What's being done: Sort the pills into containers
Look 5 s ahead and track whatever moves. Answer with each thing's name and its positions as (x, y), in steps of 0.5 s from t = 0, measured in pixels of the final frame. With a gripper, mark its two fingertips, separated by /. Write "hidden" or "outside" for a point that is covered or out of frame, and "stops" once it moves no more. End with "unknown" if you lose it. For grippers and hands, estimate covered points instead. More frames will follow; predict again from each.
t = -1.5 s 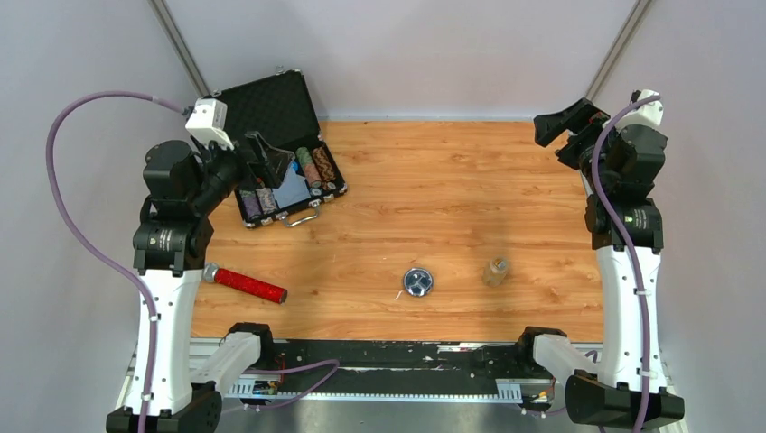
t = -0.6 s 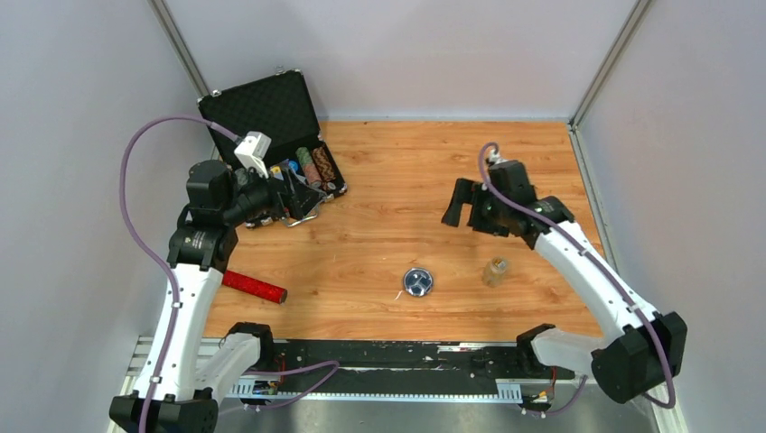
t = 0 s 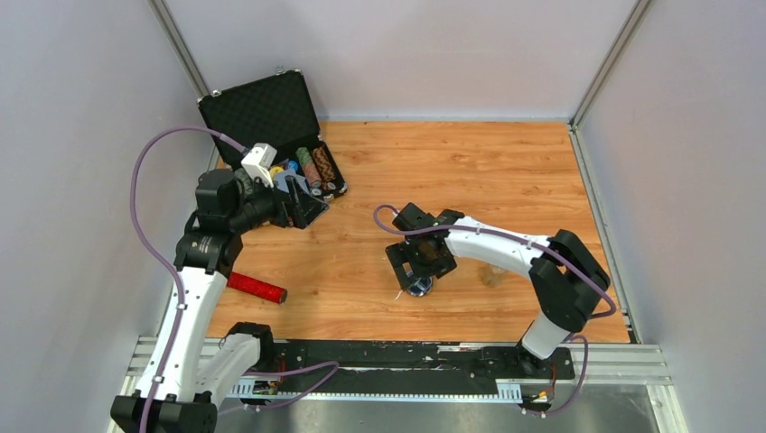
round blue pill organizer: (418, 283) (423, 266) (428, 248) (428, 243) (426, 242) (425, 242) (425, 242) (420, 239) (414, 224) (402, 212) (399, 205)
robot's left gripper: (302, 199)/(327, 203) (301, 206)/(325, 210) (317, 216)/(340, 215) (324, 218)/(348, 215) (309, 206)/(336, 204) (310, 210)/(336, 208) (310, 212)/(336, 210) (321, 222)/(345, 220) (337, 210)/(357, 216) (379, 188)/(390, 209) (393, 185)/(398, 213)
robot's right gripper: (405, 288)/(438, 276) (406, 286)/(431, 275) (410, 250)/(438, 253) (412, 243)/(439, 242) (412, 249)/(440, 234) (405, 227)/(439, 237) (415, 231)/(444, 247) (413, 236)/(438, 247) (399, 215)/(423, 223) (391, 201)/(406, 211) (390, 194)/(404, 205)

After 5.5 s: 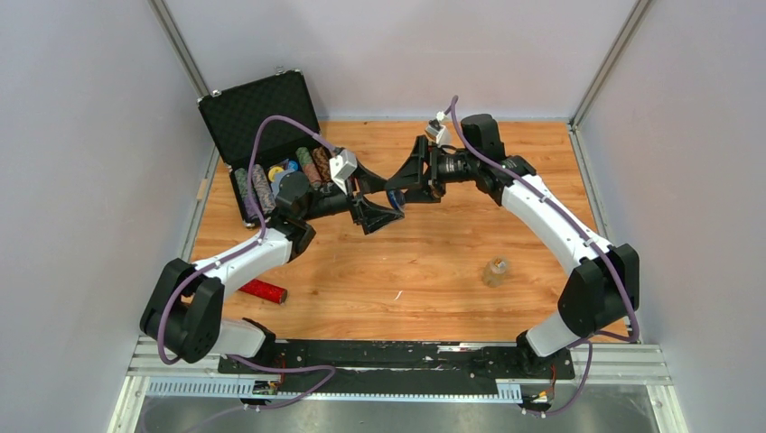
robot's right gripper: (386, 187)/(399, 198) (386, 191)/(398, 202) (388, 191)/(400, 202) (386, 199)/(399, 209) (386, 200)/(398, 211) (385, 200)/(398, 211) (385, 200)/(397, 211) (386, 201)/(397, 212) (385, 203)/(396, 214) (385, 200)/(393, 212) (385, 196)/(391, 209)

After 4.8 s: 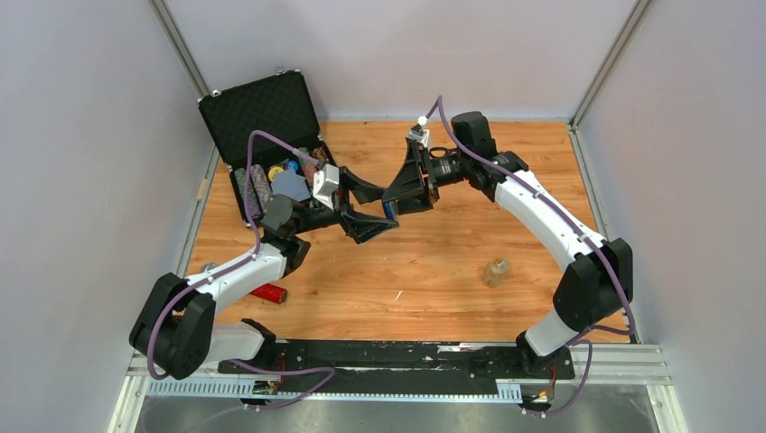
round blue pill organizer: (390, 209) (390, 208) (391, 207) (389, 204) (386, 202) (386, 203) (388, 200) (396, 198) (398, 205) (398, 223) (394, 234)
robot's left gripper: (393, 194)/(397, 219) (394, 193)/(397, 218) (395, 192)/(399, 216) (393, 189)/(397, 212) (388, 185)/(392, 209) (388, 186)/(391, 210) (387, 191)/(388, 215) (379, 186)/(380, 190) (363, 162)/(377, 172) (344, 197)/(365, 200) (368, 230)/(377, 228)
robot's right gripper: (385, 197)/(392, 210) (384, 196)/(392, 208) (380, 197)/(393, 207) (381, 194)/(389, 202) (378, 188)/(385, 198) (379, 189)/(383, 200) (388, 191)/(390, 201) (398, 187)/(402, 197) (394, 195)/(407, 206) (389, 218)/(407, 226) (385, 228)/(405, 236)

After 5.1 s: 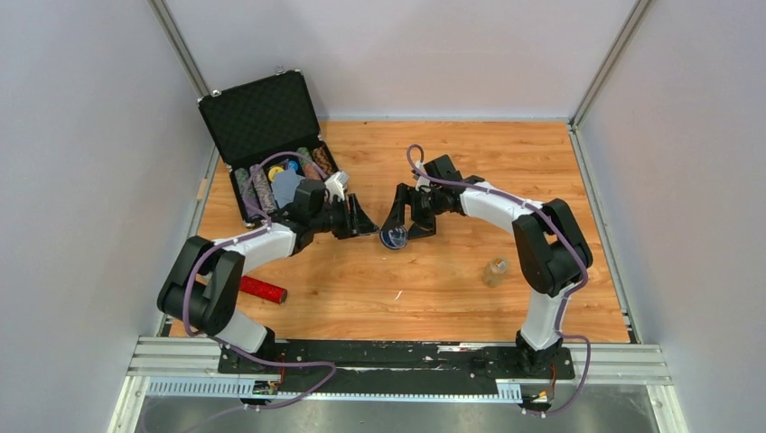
robot's left gripper: (370, 230)/(378, 228) (375, 234)/(382, 231) (374, 239)/(379, 237) (372, 243)/(378, 241) (373, 242)/(381, 239) (378, 241)/(386, 238) stops
robot's right gripper: (385, 229)/(405, 236) (383, 227)/(403, 235) (381, 230)/(401, 238) (379, 240)/(400, 246) (379, 243)/(409, 245) (385, 246)/(409, 246) (385, 245)/(409, 246) (389, 239)/(412, 243) (401, 235)/(427, 241) (412, 240)/(421, 243) (416, 237)/(420, 237)

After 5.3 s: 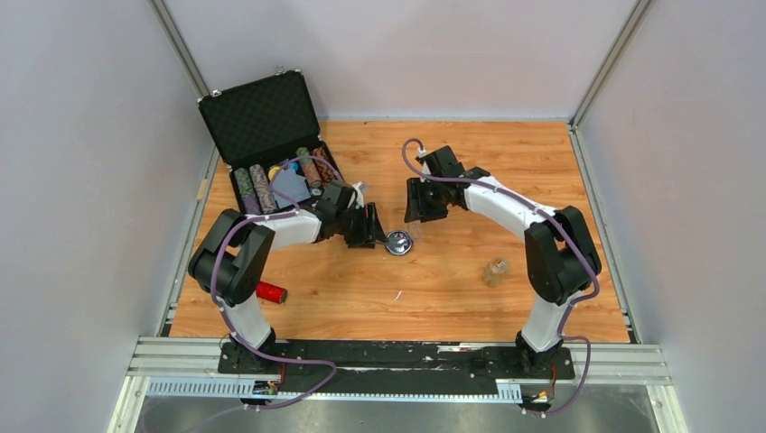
clear pill bottle: (496, 272) (496, 272) (496, 272) (495, 271) (492, 269) (477, 255) (422, 230) (408, 229) (404, 233) stops
robot's left gripper: (373, 244)/(387, 241) (348, 228)/(374, 226) (312, 177)/(345, 179) (320, 186)/(350, 190) (324, 189)/(353, 194) (346, 196)/(368, 204) (396, 215)/(405, 238) (411, 221)/(411, 245) (412, 231)/(410, 252) (407, 239)/(406, 257) (406, 236)/(407, 250)
robot's right gripper: (408, 220)/(421, 220) (427, 214)/(452, 215) (494, 227)/(525, 243) (488, 255)/(513, 268) (487, 259)/(503, 268) (475, 247)/(489, 255) (435, 220)/(446, 225) (420, 220)/(429, 225) (416, 223)/(424, 227) (412, 228)/(420, 231) (406, 224)/(427, 232)

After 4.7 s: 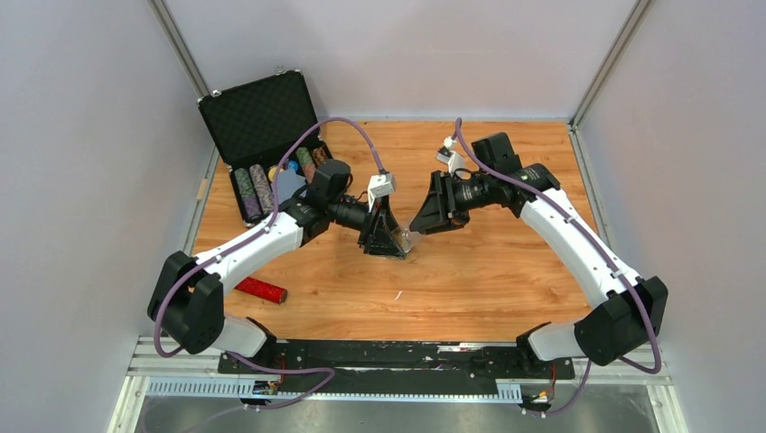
clear pill bottle: (402, 239) (399, 231) (398, 226) (400, 222) (403, 218) (401, 219) (399, 222) (397, 219) (395, 216) (397, 218) (403, 222)
robot's left gripper: (407, 242)/(406, 255) (402, 230)/(405, 244) (400, 227)/(403, 242) (407, 225)/(409, 239) (404, 221)/(408, 235) (396, 217)/(400, 234) (396, 219)/(401, 235) (399, 222)/(401, 239) (392, 210)/(397, 228) (395, 217)/(399, 234) (406, 224)/(404, 241)
robot's right gripper: (411, 228)/(420, 231) (406, 219)/(423, 228) (405, 215)/(414, 221) (408, 214)/(413, 211) (403, 198)/(421, 200) (405, 204)/(416, 212) (403, 206)/(409, 210) (402, 207)/(419, 205) (400, 201)/(411, 213) (402, 208)/(409, 211) (411, 212)/(424, 199)

